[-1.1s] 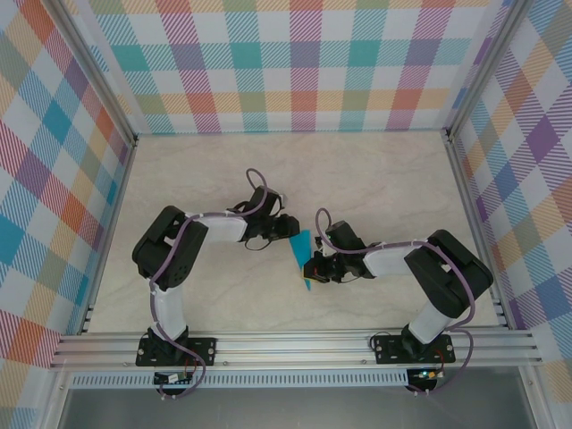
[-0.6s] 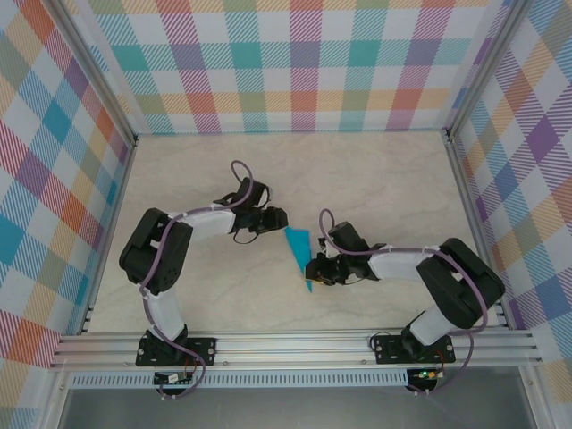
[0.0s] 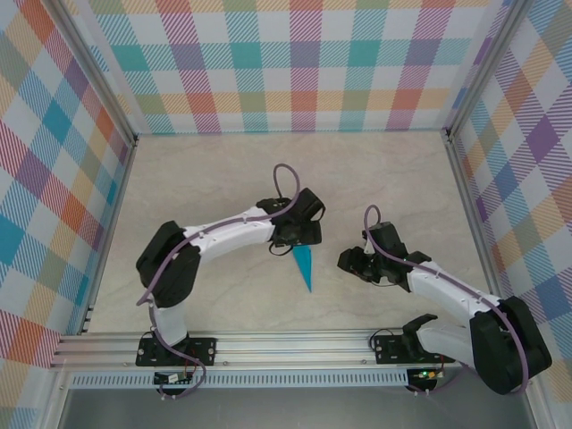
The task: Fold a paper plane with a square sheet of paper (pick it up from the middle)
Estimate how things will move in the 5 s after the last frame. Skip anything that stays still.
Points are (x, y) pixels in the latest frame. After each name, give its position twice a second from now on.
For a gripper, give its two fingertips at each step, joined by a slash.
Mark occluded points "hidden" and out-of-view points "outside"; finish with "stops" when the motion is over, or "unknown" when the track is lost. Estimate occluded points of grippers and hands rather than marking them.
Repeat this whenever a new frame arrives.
robot's left gripper: (289, 239)/(313, 236) (284, 249)/(296, 247) (277, 252)/(278, 252) (274, 252)/(284, 250) (275, 245)/(291, 241) (277, 249)/(286, 246) (279, 251)/(279, 251) (279, 251)/(279, 251) (279, 251)/(280, 250) (277, 250)/(280, 249) (252, 242)/(264, 238)
robot's right gripper: (339, 263)/(348, 268) (334, 265)/(343, 270) (314, 259)/(324, 263) (306, 253)/(317, 257) (303, 250)/(314, 255) (300, 256)/(310, 260) (298, 256)/(309, 259) (294, 262)/(306, 264) (295, 267)/(303, 267) (300, 268)/(304, 268) (305, 254)/(305, 254)

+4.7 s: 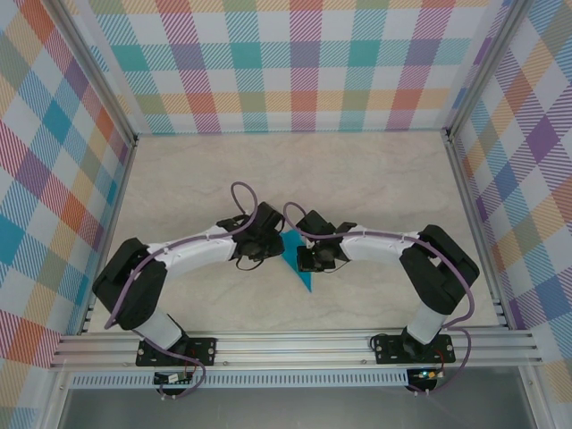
blue paper plane: (298, 255) (300, 242) (301, 233) stops
robot's left gripper: (272, 249)/(279, 247) (234, 246)/(247, 240) (222, 253)/(236, 246) (221, 254)/(236, 246) (210, 257)/(233, 247) (182, 247)/(215, 236) (155, 232)/(188, 221) (164, 224)/(195, 216) (181, 217)/(211, 214) stops
robot's right gripper: (301, 267)/(303, 267) (304, 240)/(305, 240) (302, 244)/(305, 244) (300, 243)/(306, 243) (309, 223)/(328, 225) (371, 209)/(407, 216) (391, 217)/(422, 223) (384, 213)/(415, 216) (378, 208)/(409, 209) stops

